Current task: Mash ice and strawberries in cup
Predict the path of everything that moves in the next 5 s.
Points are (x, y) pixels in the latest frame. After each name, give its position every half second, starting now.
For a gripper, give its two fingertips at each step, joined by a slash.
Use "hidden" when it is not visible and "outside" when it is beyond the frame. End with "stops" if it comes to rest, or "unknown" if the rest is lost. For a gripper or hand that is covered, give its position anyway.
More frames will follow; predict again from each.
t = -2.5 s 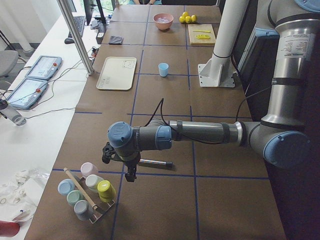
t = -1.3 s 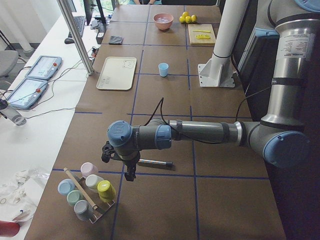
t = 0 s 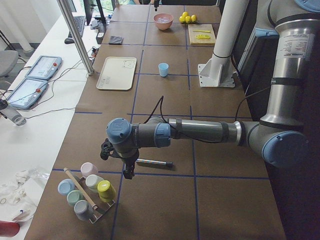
robot's right gripper: (156, 11)/(158, 7) (158, 15)/(159, 11) (159, 18)/(160, 14) (160, 20)/(161, 16) stops

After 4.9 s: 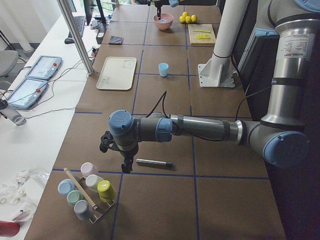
clear ice cube: (159, 20) (155, 21) (150, 22) (150, 30) (154, 45) (160, 56) (163, 62) hidden hidden hidden hidden
robot's right gripper: (160, 20)/(160, 18) (156, 13)/(156, 12) (150, 14)/(150, 13) (149, 32)/(150, 31) (156, 47)/(156, 45) (160, 57)/(161, 55) (163, 63)/(163, 61) (164, 64)/(164, 62) (164, 65)/(164, 62) (163, 65)/(163, 58) (160, 55)/(160, 49)

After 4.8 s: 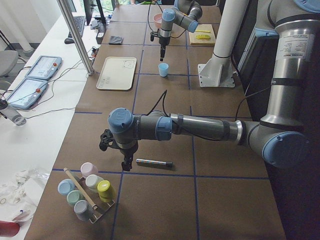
robot's left gripper: (130, 167)/(135, 150) (129, 166)/(134, 148) (128, 159)/(133, 141) (129, 146)/(134, 130) (136, 136)/(140, 121) (140, 132)/(143, 118) (141, 129)/(143, 116) stops
robot's right gripper: (161, 61)/(162, 55) (159, 46)/(159, 40) (159, 29)/(158, 23) (160, 17)/(158, 11) (162, 13)/(158, 8) (162, 17)/(158, 12) (163, 18)/(159, 14) (163, 19)/(160, 16) (164, 20)/(160, 16) (164, 20)/(161, 17) (165, 22)/(161, 19)

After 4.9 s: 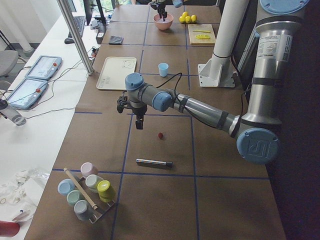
clear ice cube: (165, 22) (165, 22) (165, 22) (165, 22) (165, 22) (165, 22) (165, 22) (164, 22) (162, 24) (159, 27) (156, 31)
robot's right gripper: (165, 21)/(161, 19) (165, 22)/(162, 19) (165, 22)/(162, 20) (165, 22)/(162, 20) (165, 23)/(163, 21) (166, 23)/(163, 21) (166, 23)/(163, 21) (165, 22)/(163, 21) (164, 21)/(162, 20) (161, 18)/(159, 17) (156, 29)/(155, 27)

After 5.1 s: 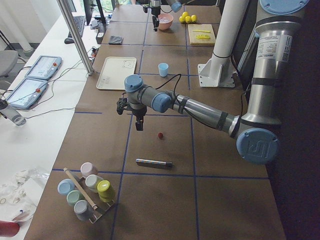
clear ice cube: (155, 31) (161, 46) (164, 58) (163, 62) hidden hidden hidden hidden hidden hidden hidden
robot's right gripper: (156, 31)/(155, 30) (160, 48)/(159, 46) (164, 60)/(164, 57) (163, 62)/(163, 60) (163, 64)/(163, 62) (164, 64)/(164, 61) (163, 64)/(163, 58) (163, 49)/(162, 42) (163, 28)/(161, 22) (164, 16)/(160, 11) (166, 12)/(162, 8)

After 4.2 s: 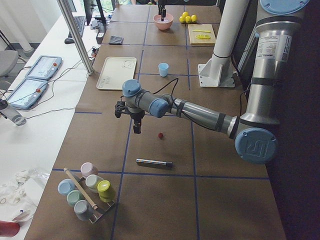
robot's right gripper: (162, 22)/(160, 16) (165, 14)/(161, 9) (167, 13)/(162, 8) (167, 15)/(163, 10) (168, 16)/(163, 12) (167, 17)/(163, 14) (167, 18)/(164, 15) stops

